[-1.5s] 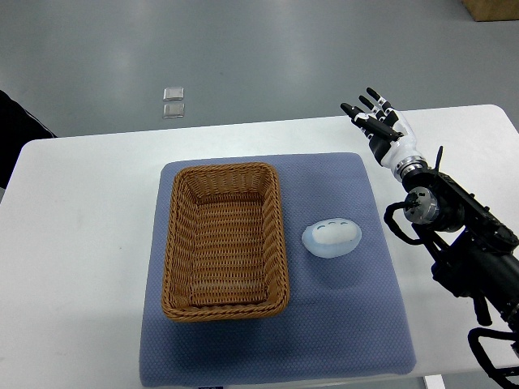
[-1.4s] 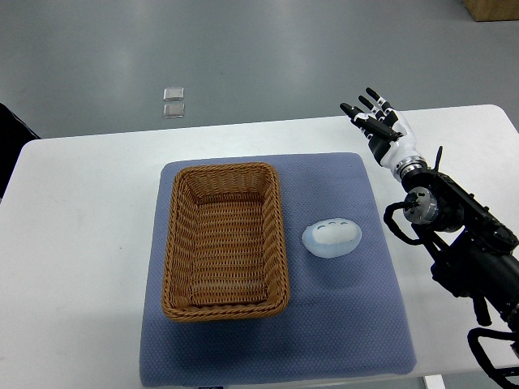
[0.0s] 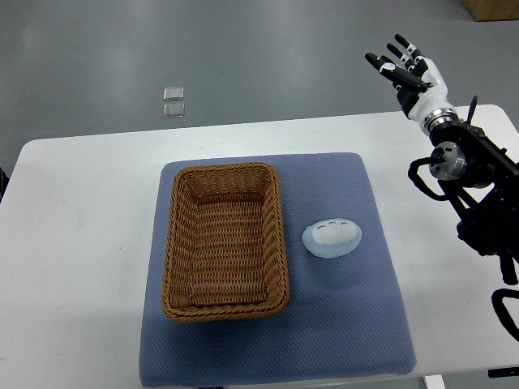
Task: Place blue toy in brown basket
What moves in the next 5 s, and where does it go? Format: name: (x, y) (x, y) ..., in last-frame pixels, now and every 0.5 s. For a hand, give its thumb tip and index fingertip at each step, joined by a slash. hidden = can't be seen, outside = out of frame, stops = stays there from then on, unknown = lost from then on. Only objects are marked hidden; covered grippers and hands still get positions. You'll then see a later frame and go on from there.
light blue plush toy: (332, 237) (332, 237) (332, 237) (332, 237) (332, 237) (332, 238) (332, 240) (332, 211) (328, 175) (245, 156) (209, 204)
white and black robot hand: (367, 56)/(397, 36) (373, 37)/(400, 1) (342, 112)/(312, 55) (366, 182)/(330, 142) (363, 228)/(327, 190) (347, 253)/(309, 217) (342, 254)/(308, 227) (337, 220)/(311, 196) (326, 179)/(310, 157) (245, 159)/(230, 135) (207, 207)/(192, 184)

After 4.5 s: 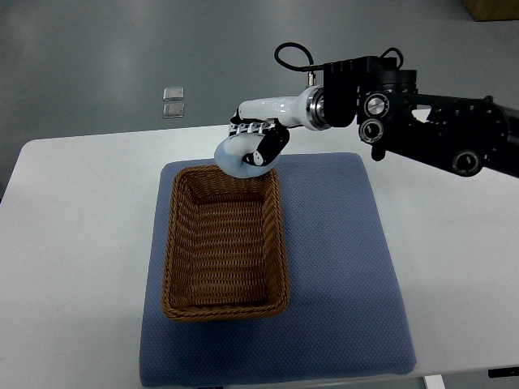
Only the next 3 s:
light blue plush toy: (246, 156) (209, 203) (215, 219) stops
white and black robot hand: (245, 159)/(230, 135) (207, 206)/(192, 184) (215, 226)/(198, 199) (222, 221)/(196, 178) (229, 154)/(217, 103) (269, 102)/(276, 59) (341, 77)/(367, 59)

